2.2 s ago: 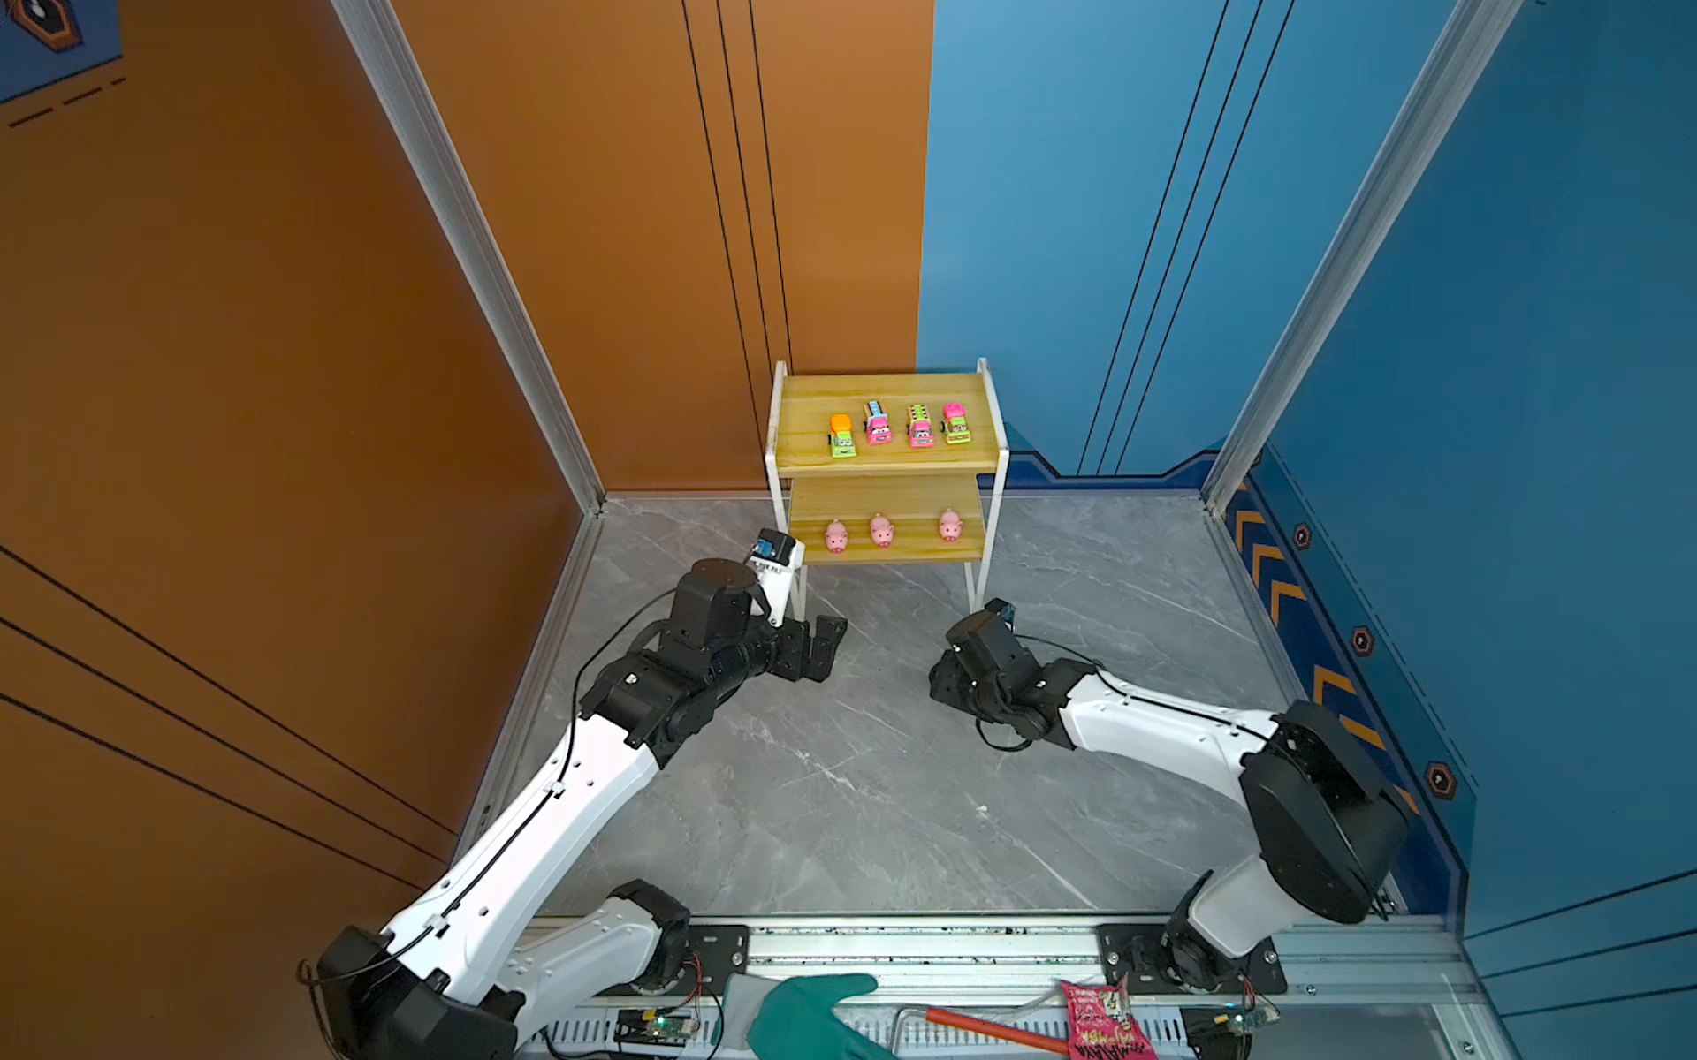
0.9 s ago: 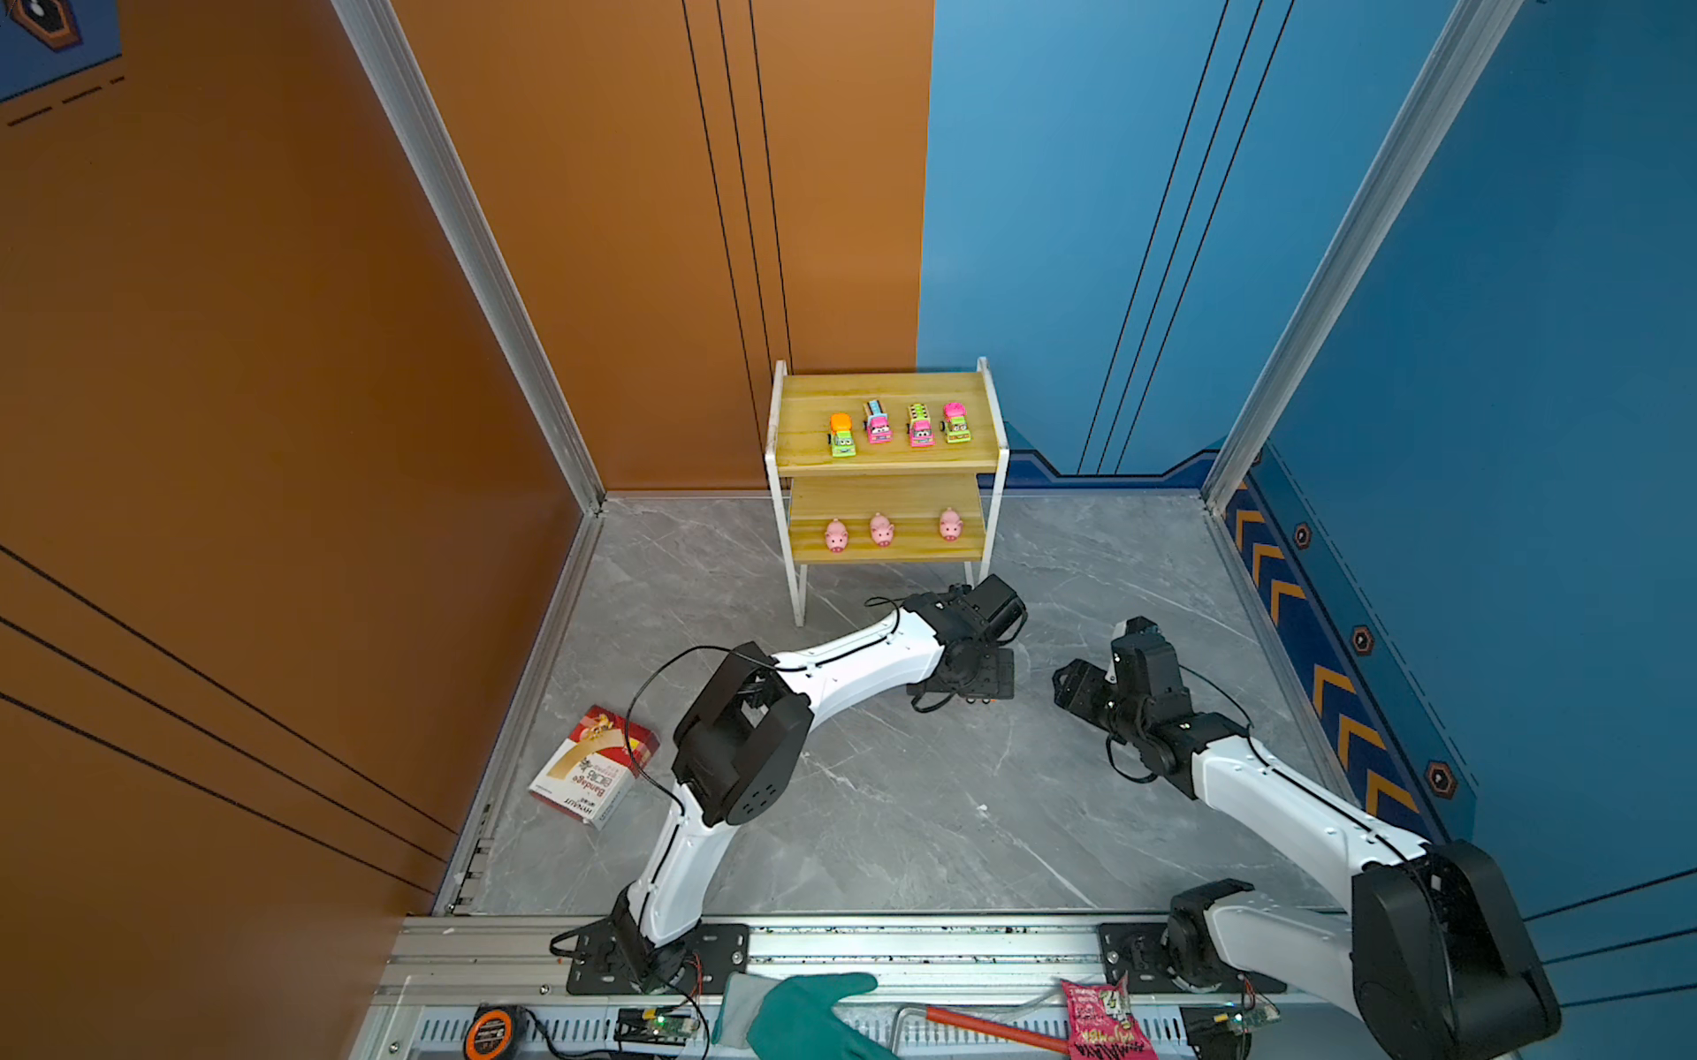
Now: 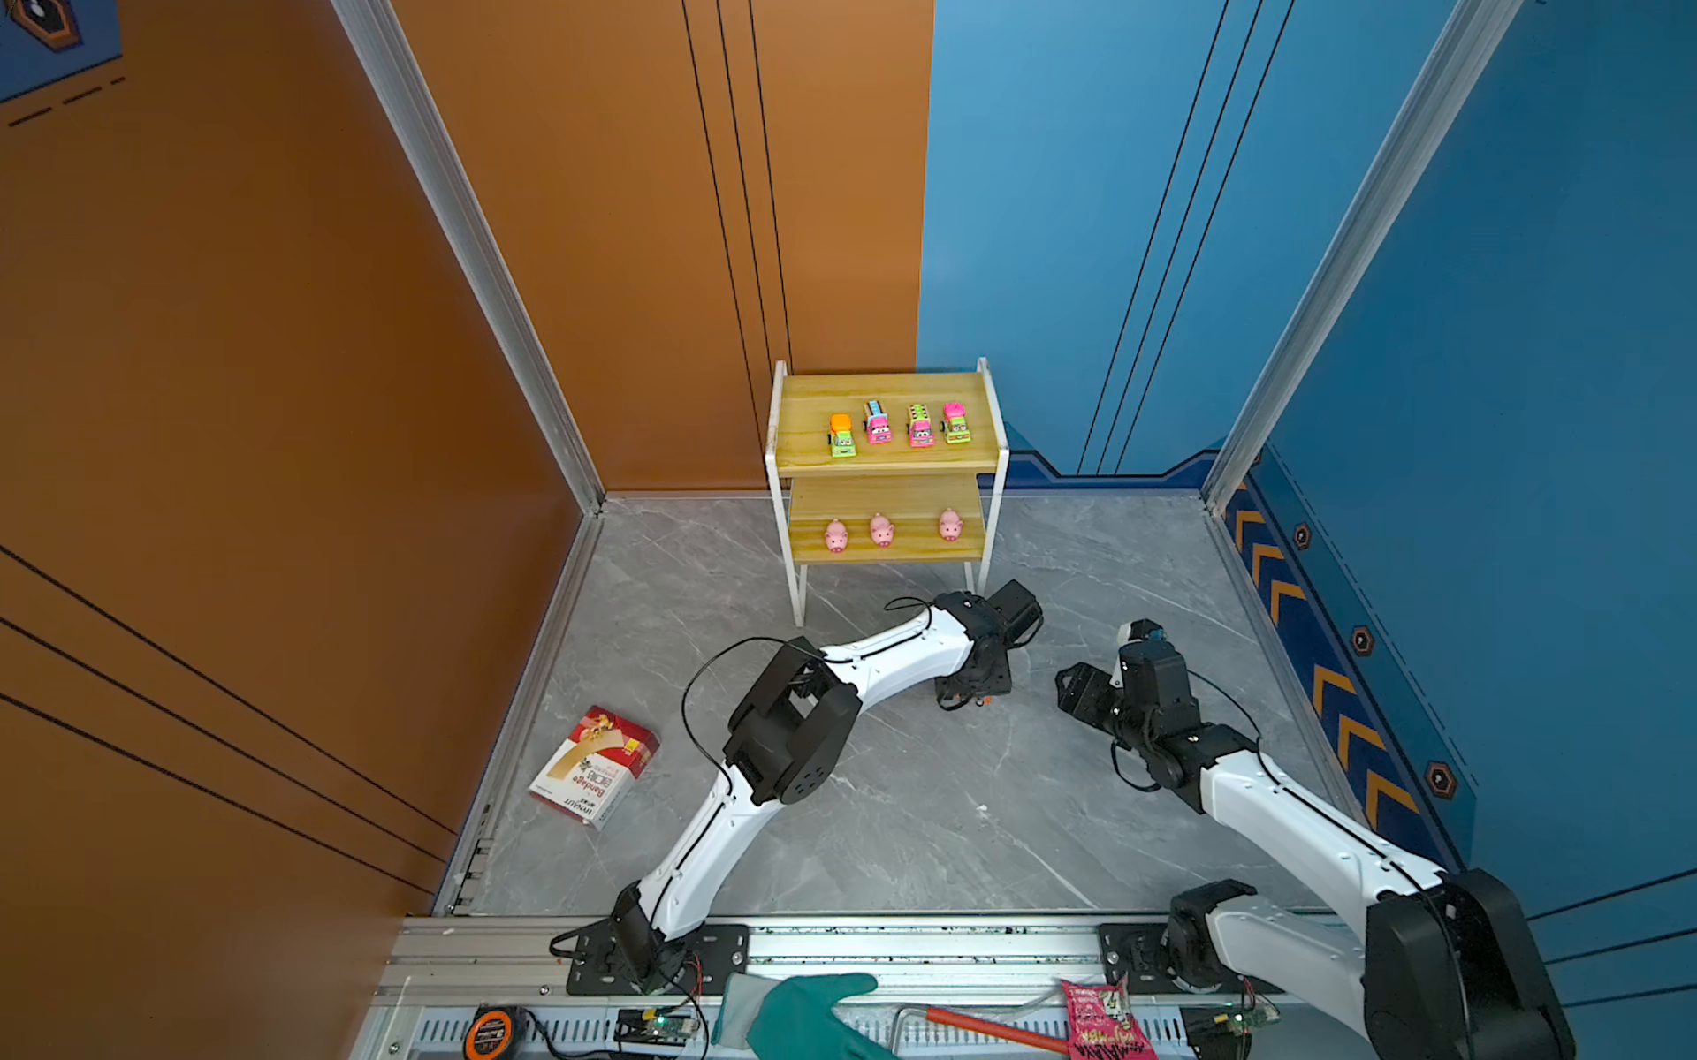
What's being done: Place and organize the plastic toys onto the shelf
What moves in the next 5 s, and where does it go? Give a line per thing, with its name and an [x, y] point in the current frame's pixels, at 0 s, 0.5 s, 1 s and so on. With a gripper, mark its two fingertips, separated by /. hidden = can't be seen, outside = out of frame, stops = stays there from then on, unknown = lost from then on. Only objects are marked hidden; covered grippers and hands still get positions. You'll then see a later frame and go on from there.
green and orange toy car: [984, 692] hidden hidden [900, 708] [897, 719] [899, 721] [899, 721] [899, 721] [899, 721] [898, 721] [885, 704]
robot's left gripper: [955, 687]/[991, 684] [943, 692]/[972, 691] [911, 697]/[940, 702] [893, 701]/[920, 709] [867, 707]/[908, 721] [835, 650]/[894, 667] [754, 642]/[822, 644] [748, 656]/[815, 667] [740, 662]/[806, 671] stops
robot's right gripper: [1058, 677]/[1094, 694] [1059, 677]/[1095, 694] [1047, 672]/[1083, 686] [1025, 685]/[1064, 689] [993, 687]/[1038, 681] [937, 714]/[976, 685] [898, 733]/[924, 698] [885, 733]/[906, 700] [882, 738]/[899, 709] stops

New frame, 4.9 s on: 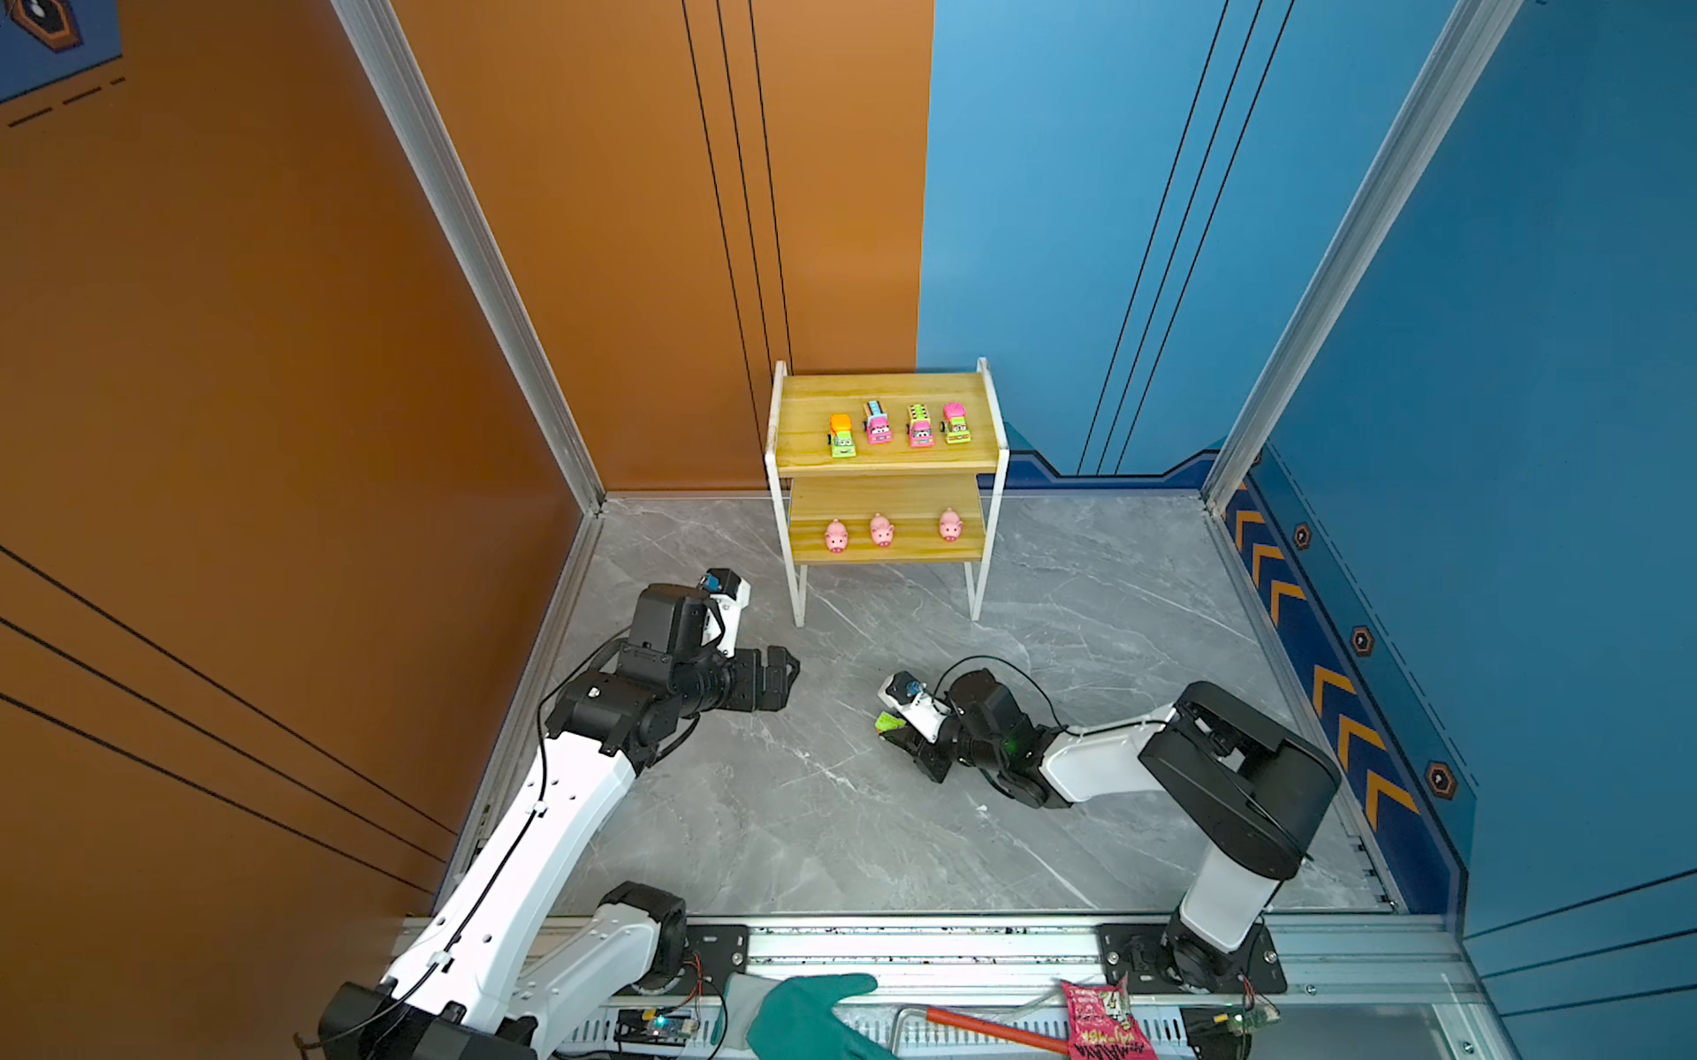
green and orange toy car: [894, 723] [848, 625] [802, 502] hidden hidden hidden hidden hidden [801, 435] hidden hidden
robot's left gripper: [731, 663]/[796, 668] [717, 655]/[782, 654] [703, 611]/[772, 608] [700, 608]/[770, 606] [703, 610]/[772, 609] [706, 611]/[775, 610] [708, 608]/[776, 607] [708, 608]/[776, 607] [708, 609]/[776, 607] [708, 609]/[776, 607] [697, 621]/[764, 616]
robot's right gripper: [886, 735]/[893, 721] [842, 635]/[853, 621] [796, 501]/[813, 492] [773, 453]/[792, 447] [786, 433]/[804, 429] [790, 425]/[808, 422] [792, 422]/[809, 419] [791, 424]/[811, 421] [781, 426]/[815, 420] [770, 418]/[820, 408] [801, 350]/[881, 331]

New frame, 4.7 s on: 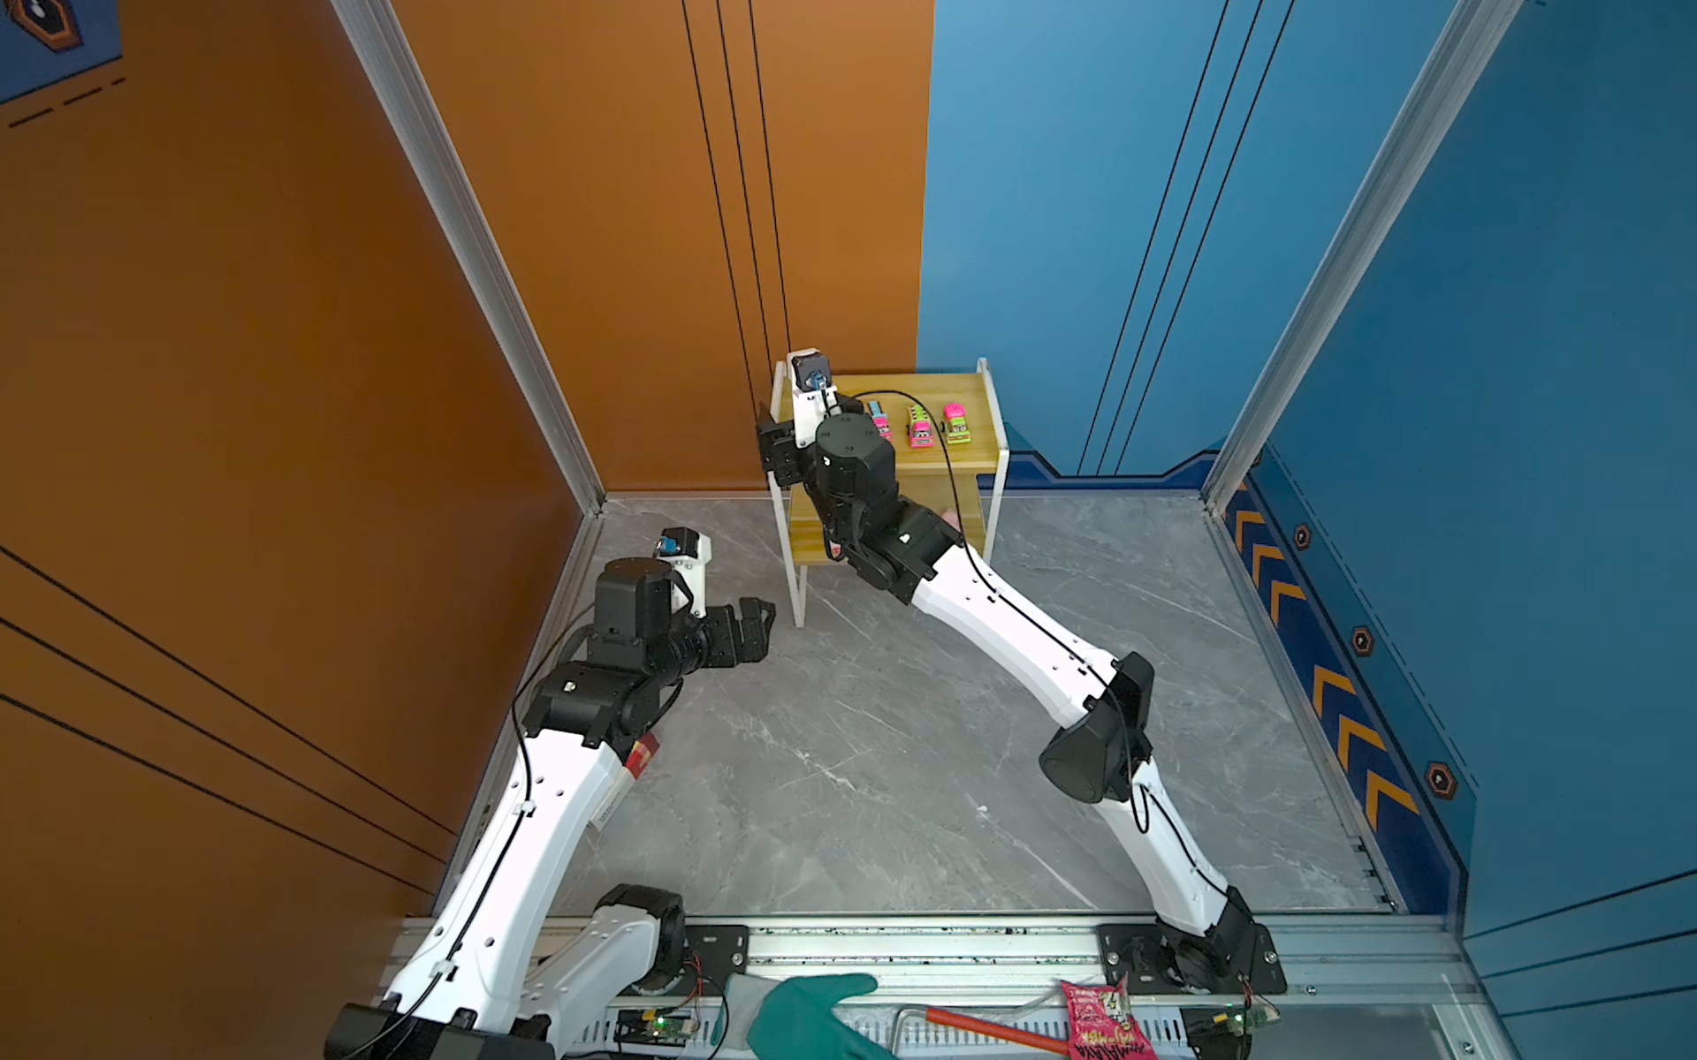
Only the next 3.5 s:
robot's left gripper: [705, 612]/[772, 609] [689, 621]/[756, 615] [667, 618]/[737, 609] [617, 636]/[686, 615] [635, 645]/[701, 632] [678, 654]/[740, 653] [666, 642]/[729, 639] [666, 642]/[729, 639]
robot's right gripper: [764, 403]/[823, 390] [943, 319]/[1031, 309] [1214, 449]/[1293, 479] [1178, 579]/[1251, 606] [1115, 642]/[1184, 652] [1106, 640]/[1173, 649] [1104, 626]/[1170, 634] [1104, 626]/[1170, 634]

